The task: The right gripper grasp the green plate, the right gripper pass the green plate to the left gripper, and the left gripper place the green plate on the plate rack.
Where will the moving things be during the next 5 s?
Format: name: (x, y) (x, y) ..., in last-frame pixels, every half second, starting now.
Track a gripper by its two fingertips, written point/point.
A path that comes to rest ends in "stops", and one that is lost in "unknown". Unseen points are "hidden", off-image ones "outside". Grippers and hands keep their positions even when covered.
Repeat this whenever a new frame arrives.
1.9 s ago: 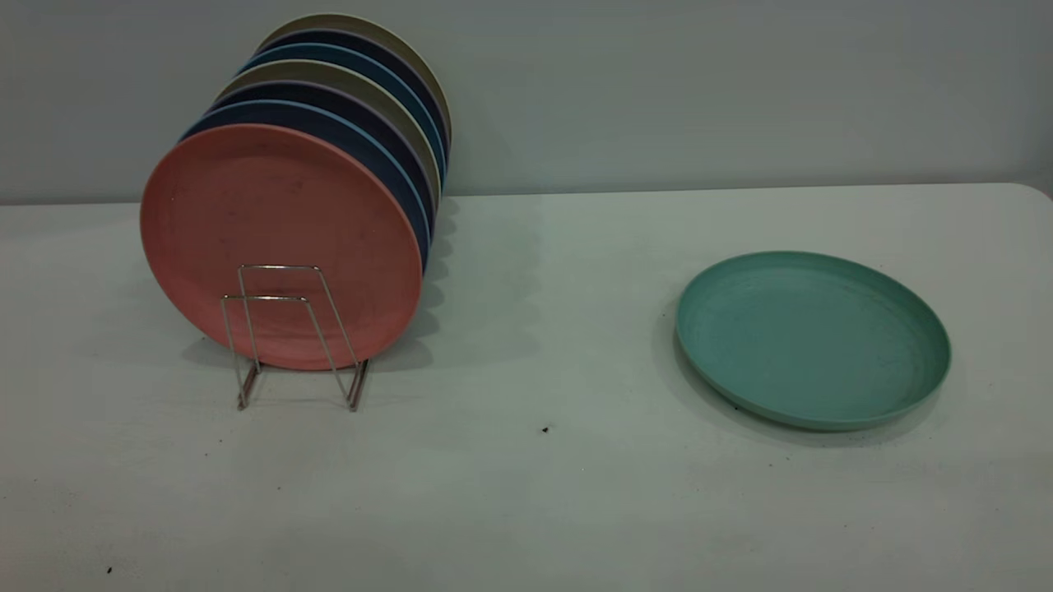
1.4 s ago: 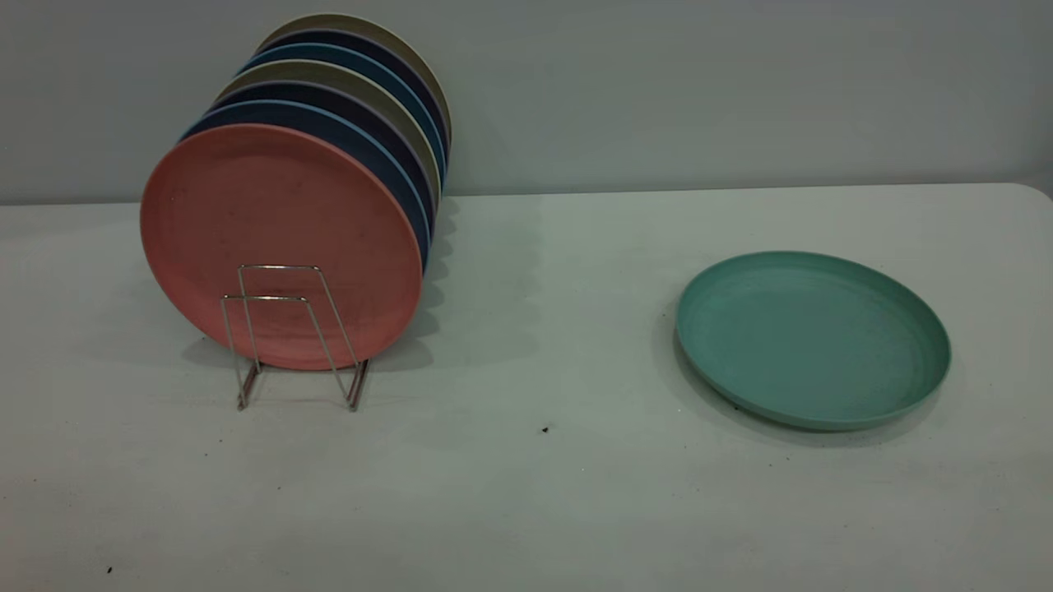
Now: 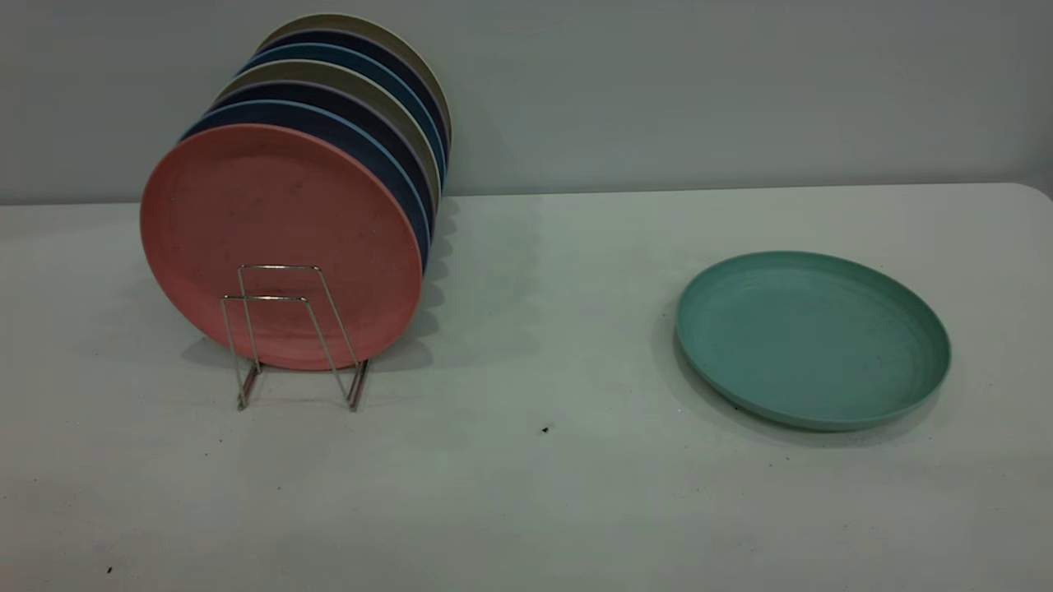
green plate: (813, 339) (813, 339) (813, 339) (813, 339) (813, 339) (813, 339) (799, 336) (740, 330) (658, 316) (618, 304) (608, 303)
robot's left gripper: outside outside outside (169, 110)/(234, 112) (356, 217)/(418, 222) (373, 256)/(435, 257) (374, 256)/(436, 257) (386, 261)/(450, 257) (450, 295)/(516, 282) (460, 308)/(525, 294) (459, 293)/(521, 278)
robot's right gripper: outside outside outside (963, 229)/(1032, 235) (947, 282)/(999, 310) (937, 333)/(980, 363) (891, 351)/(926, 375) (877, 350)/(878, 351) (741, 308)/(742, 309) (728, 295)/(729, 296) (712, 292)/(713, 293)

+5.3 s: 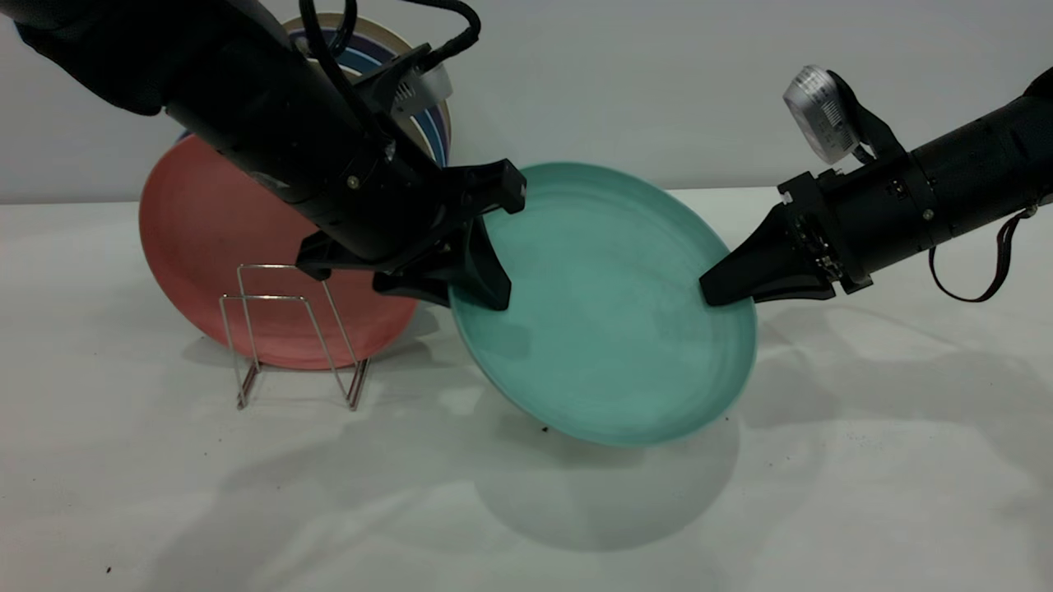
green plate: (602, 304) (466, 226) (330, 147) (220, 88) (215, 111) (211, 133) (220, 173) (237, 221) (254, 270) stops
robot's left gripper: (485, 303)/(505, 298) (491, 298)/(500, 296) (354, 132)/(362, 132) outside/(111, 5) outside (169, 31)/(168, 41) (187, 65)/(186, 76) (203, 124)/(202, 134) (200, 144)/(199, 167) (197, 131)/(200, 174) (160, 55)/(167, 96)
robot's right gripper: (709, 291)/(710, 292) (727, 235)/(748, 258) (863, 42)/(881, 76) outside outside outside outside outside outside outside outside

